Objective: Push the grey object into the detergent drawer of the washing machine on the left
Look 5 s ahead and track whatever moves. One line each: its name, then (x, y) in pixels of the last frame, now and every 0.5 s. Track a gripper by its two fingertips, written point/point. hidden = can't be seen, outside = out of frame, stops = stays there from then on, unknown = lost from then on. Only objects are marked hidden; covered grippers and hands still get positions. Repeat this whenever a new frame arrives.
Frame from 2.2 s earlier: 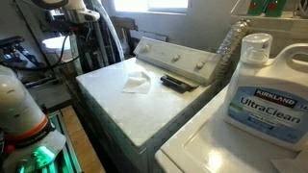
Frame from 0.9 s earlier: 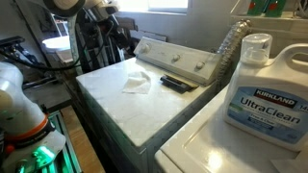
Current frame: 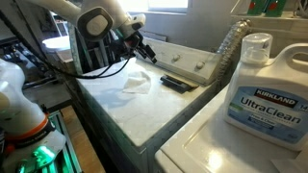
gripper: (155, 62)/(146, 58) (160, 78)/(151, 72) (165, 83)/(156, 78) (170, 86)/(161, 81) (173, 88)/(164, 83) (174, 89)/(165, 83) (175, 87)/(166, 82) (176, 88)/(166, 83) (176, 89)/(166, 84) (180, 86)/(170, 82) (181, 87)/(171, 82)

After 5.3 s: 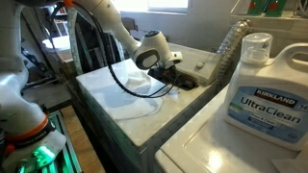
gripper: (181, 87)/(171, 82) (183, 86)/(174, 81) (187, 87)/(179, 80) (187, 88)/(182, 79) (187, 87)/(182, 78) (187, 87)/(180, 80) stops

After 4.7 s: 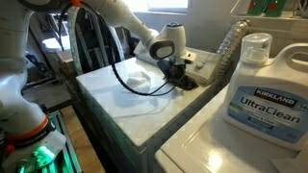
gripper: (184, 88)/(178, 80) (184, 88)/(177, 80) (184, 87)/(176, 80) (180, 83)/(173, 77) (177, 84)/(168, 79) (176, 85)/(166, 80) (176, 86)/(166, 82) (177, 86)/(166, 81) (178, 83)/(167, 79) (176, 85)/(165, 81) (176, 86)/(166, 82)

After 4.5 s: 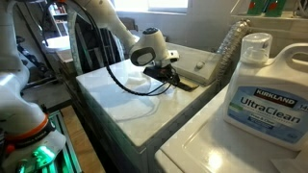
gripper: (176, 85)/(165, 81) (176, 86)/(166, 82) (177, 86)/(167, 82) (178, 86)/(167, 82) (179, 86)/(169, 81) (186, 82)/(176, 77) (187, 81)/(176, 76) (186, 79)/(176, 74) (187, 78)/(177, 74) (180, 79)/(170, 74) (177, 77)/(166, 73)

